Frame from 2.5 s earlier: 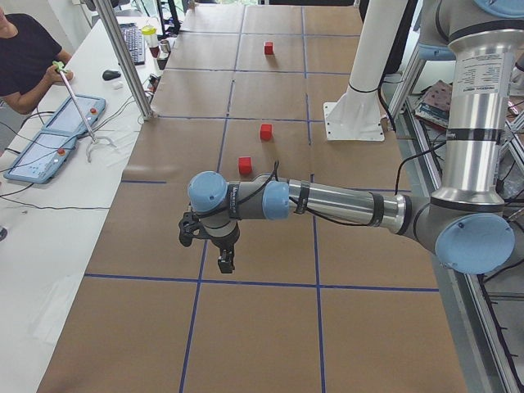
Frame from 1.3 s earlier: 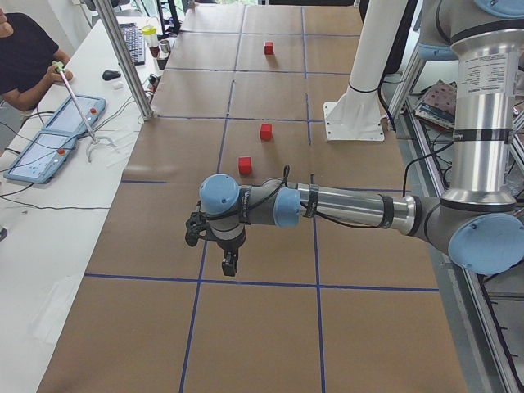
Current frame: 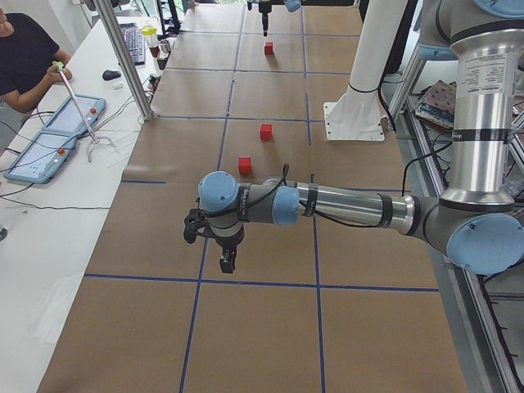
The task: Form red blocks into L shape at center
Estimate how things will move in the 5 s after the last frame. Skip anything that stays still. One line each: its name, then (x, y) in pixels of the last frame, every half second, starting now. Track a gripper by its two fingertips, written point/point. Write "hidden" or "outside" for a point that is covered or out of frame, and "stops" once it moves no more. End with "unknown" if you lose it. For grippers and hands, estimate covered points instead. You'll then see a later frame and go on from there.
red block: (269, 48) (269, 48) (269, 48) (267, 51) (266, 54) (266, 63) (269, 83) (272, 104) (273, 109) (274, 114) (274, 116)
robot's left gripper: (231, 268)/(237, 239) (231, 267)/(236, 239) (231, 266)/(236, 238) (230, 264)/(236, 236) (230, 258)/(236, 230) (230, 256)/(236, 228) (229, 254)/(236, 227) (223, 253)/(232, 227) (222, 250)/(231, 223) stops
robot's right gripper: (267, 38)/(266, 32) (269, 47)/(268, 40) (270, 50)/(270, 43) (271, 52)/(270, 47) (269, 50)/(268, 46) (268, 68)/(268, 65) (272, 91)/(273, 86) (273, 108)/(274, 103) (274, 116)/(275, 110) stops

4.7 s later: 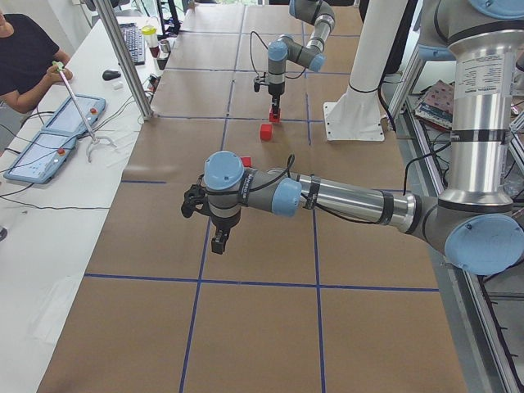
red block: (266, 132) (266, 132) hidden hidden hidden hidden hidden (265, 131) (260, 129) (256, 126) (255, 120)
robot's left gripper: (221, 249)/(231, 223) (222, 249)/(231, 223) (222, 247)/(232, 221) (226, 213)/(234, 189) (239, 165)/(245, 144) (258, 139)/(262, 122) (265, 135)/(265, 120) (266, 137)/(266, 122) (265, 137)/(266, 127) (256, 131)/(256, 123) (253, 123)/(253, 115)
robot's right gripper: (275, 120)/(276, 114) (275, 121)/(275, 113) (273, 116)/(274, 106) (267, 90)/(268, 83) (259, 61)/(261, 55) (257, 48)/(259, 43) stops

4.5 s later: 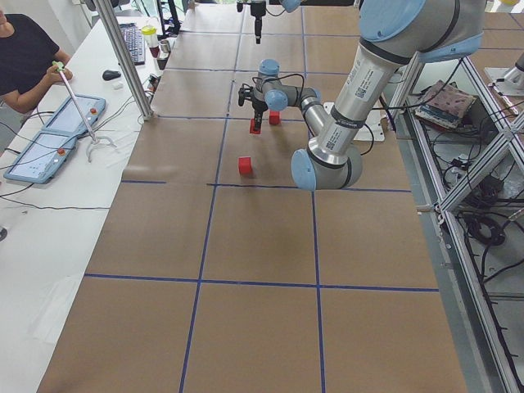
red block: (255, 126) (255, 119) (259, 117) (263, 116) stops
robot's left gripper: (255, 131)/(256, 123) (253, 122)/(254, 115) (260, 121)/(261, 114) (263, 120)/(264, 113) (265, 120)/(265, 113) (266, 120)/(266, 113) (266, 120)/(266, 112) (267, 121)/(267, 110) (265, 116)/(265, 103) (247, 122)/(248, 107) (235, 147)/(235, 132)

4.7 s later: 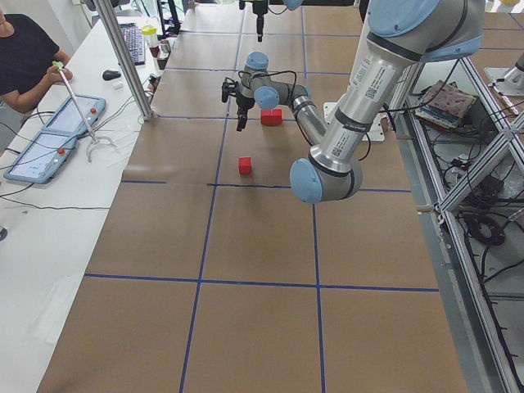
red block: (245, 165) (245, 165) (245, 165) (245, 165) (245, 165) (245, 165) (245, 161) (246, 145) (253, 132) (265, 123) (265, 122)
robot's left gripper: (240, 130)/(240, 115) (238, 154)/(237, 139) (241, 165)/(239, 150) (239, 169)/(238, 154) (238, 171)/(237, 156) (241, 171)/(240, 157) (246, 170)/(245, 159) (246, 150)/(243, 141) (261, 135)/(251, 130) (271, 127)/(260, 125) (271, 123)/(260, 123)

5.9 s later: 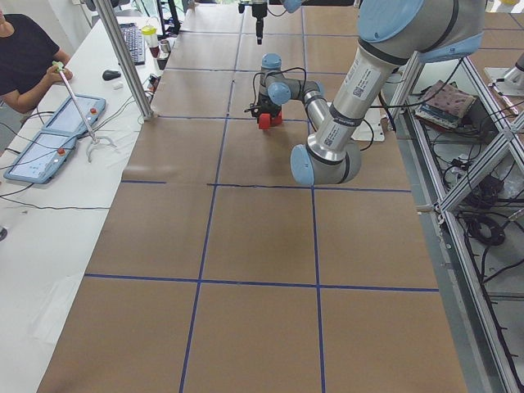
robot's left gripper: (269, 123)/(258, 123) (269, 124)/(259, 124) (271, 124)/(260, 124) (272, 124)/(261, 124) (276, 123)/(258, 123) (276, 119)/(258, 118) (270, 125)/(252, 118) (258, 154)/(246, 139) (246, 190)/(244, 171) (228, 247)/(234, 223) (225, 268)/(232, 241)
robot's right gripper: (261, 46)/(262, 41) (261, 46)/(262, 41) (261, 46)/(262, 41) (261, 46)/(262, 41) (261, 47)/(262, 41) (260, 46)/(262, 40) (256, 39)/(258, 33) (251, 26)/(255, 20) (255, 14)/(257, 9) (262, 8)/(264, 3) (265, 8)/(266, 2)

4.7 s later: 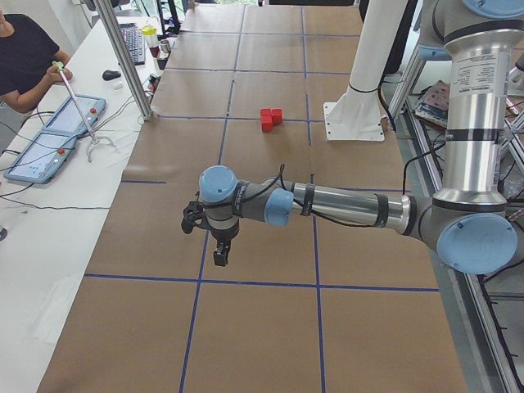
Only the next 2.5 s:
robot's left gripper: (225, 261)/(232, 235) (226, 268)/(233, 241) (230, 255)/(238, 229) (233, 251)/(239, 225) stops

